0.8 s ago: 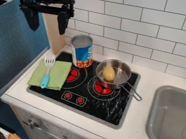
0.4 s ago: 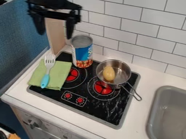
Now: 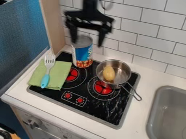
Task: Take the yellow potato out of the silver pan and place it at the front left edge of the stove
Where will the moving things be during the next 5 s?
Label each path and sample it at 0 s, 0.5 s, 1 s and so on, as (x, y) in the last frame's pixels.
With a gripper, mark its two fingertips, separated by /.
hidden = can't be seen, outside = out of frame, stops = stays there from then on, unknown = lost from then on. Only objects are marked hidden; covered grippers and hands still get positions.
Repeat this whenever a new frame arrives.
yellow potato: (109, 73) (109, 73) (109, 73) (110, 73) (112, 73) (112, 68) (110, 51) (98, 50) (76, 78) (68, 96) (65, 101)
black robot gripper: (74, 43)/(100, 46) (91, 55)/(114, 57) (97, 62)/(118, 64) (100, 70)/(121, 72) (103, 75)/(122, 77) (103, 72)/(120, 74) (100, 56)/(117, 58) (88, 57)/(107, 59) (66, 85)/(87, 85) (58, 103)/(77, 102) (56, 108)/(74, 106)

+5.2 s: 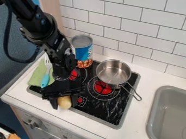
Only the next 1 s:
yellow potato: (65, 101) (63, 102) (56, 103)
black robot gripper: (56, 109)/(74, 107) (53, 103)/(75, 101) (51, 86)/(75, 84)

